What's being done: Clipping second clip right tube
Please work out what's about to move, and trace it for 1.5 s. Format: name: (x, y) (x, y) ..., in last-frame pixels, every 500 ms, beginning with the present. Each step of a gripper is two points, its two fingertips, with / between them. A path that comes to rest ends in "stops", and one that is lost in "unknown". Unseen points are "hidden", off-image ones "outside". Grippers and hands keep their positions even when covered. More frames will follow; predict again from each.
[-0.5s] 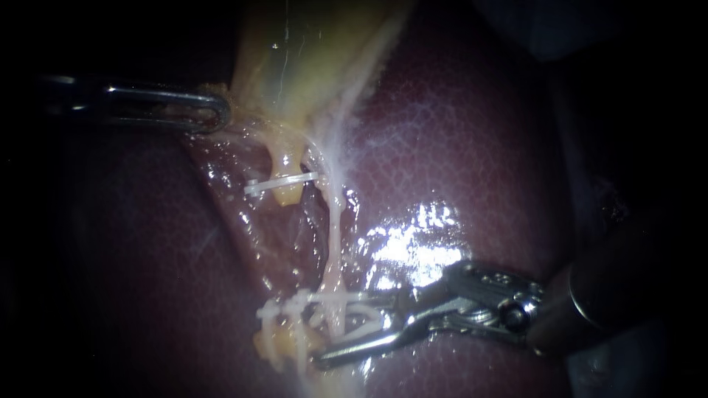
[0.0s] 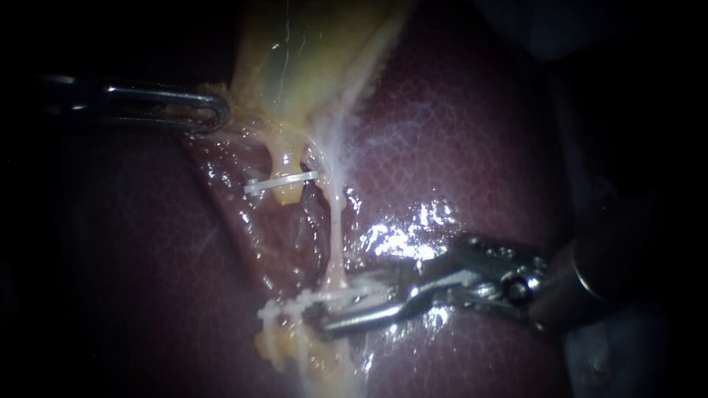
white surgical clip: (347, 300) (342, 269) (329, 280) (324, 290)
right gripper: (310, 295)/(320, 328) (310, 258)/(305, 298) (291, 264)/(289, 314) (282, 289)/(281, 311)

